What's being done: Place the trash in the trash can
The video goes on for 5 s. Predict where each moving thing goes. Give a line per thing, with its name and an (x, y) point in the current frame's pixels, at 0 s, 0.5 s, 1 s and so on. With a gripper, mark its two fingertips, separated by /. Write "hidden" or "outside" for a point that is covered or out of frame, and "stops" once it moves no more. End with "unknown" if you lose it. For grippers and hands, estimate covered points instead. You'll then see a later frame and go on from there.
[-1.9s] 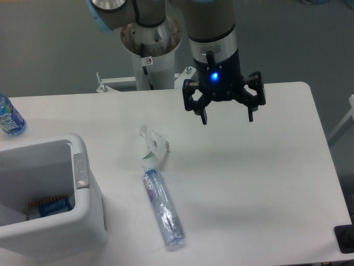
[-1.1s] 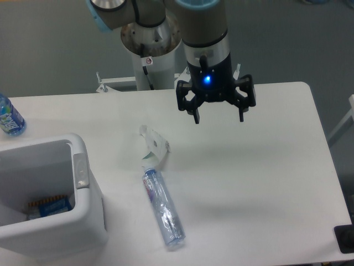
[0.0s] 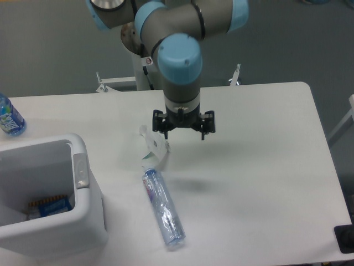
crumpled white wrapper: (155, 147) (155, 147) (155, 147) (155, 147) (155, 147) (152, 145) (149, 141) (146, 137) (117, 138) (77, 142) (42, 154)
gripper: (201, 138)/(168, 137) (186, 142)/(155, 139) (172, 147)/(143, 142) (168, 149)/(140, 144) (168, 148)/(147, 144) (163, 146)/(163, 146) (169, 132)/(169, 132) (164, 134)/(164, 134) (147, 142)/(147, 142) (101, 139)/(101, 139) (63, 155)/(63, 155)

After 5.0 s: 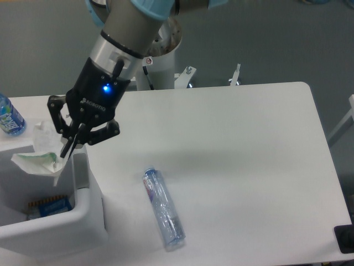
crumpled white wrapper: (42, 154) (34, 161) hidden hidden hidden hidden hidden hidden hidden hidden hidden
gripper: (63, 155)/(63, 155) (58, 163)/(53, 162) (84, 170)/(40, 154) (117, 169)/(68, 162) (182, 167)/(137, 175) (198, 188)/(159, 200) (193, 212)/(158, 221) (191, 222)/(159, 231) (193, 227)/(162, 236) (191, 229)/(161, 238) (186, 232)/(160, 239)

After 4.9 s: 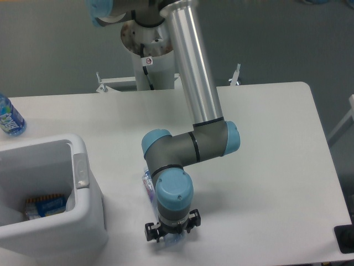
clear plastic bottle: (163, 207) (163, 207) (162, 207) (169, 206) (195, 205) (208, 194) (171, 189) (111, 186) (68, 191) (49, 195) hidden
gripper: (188, 231)/(159, 240) (184, 233)/(164, 239) (182, 233)/(164, 238) (184, 231)/(165, 236) (220, 233)/(196, 241) (256, 216)/(228, 228) (212, 204)/(179, 213) (140, 205)/(104, 211) (85, 210)/(46, 213) (65, 229)/(26, 232) (75, 231)/(22, 233)

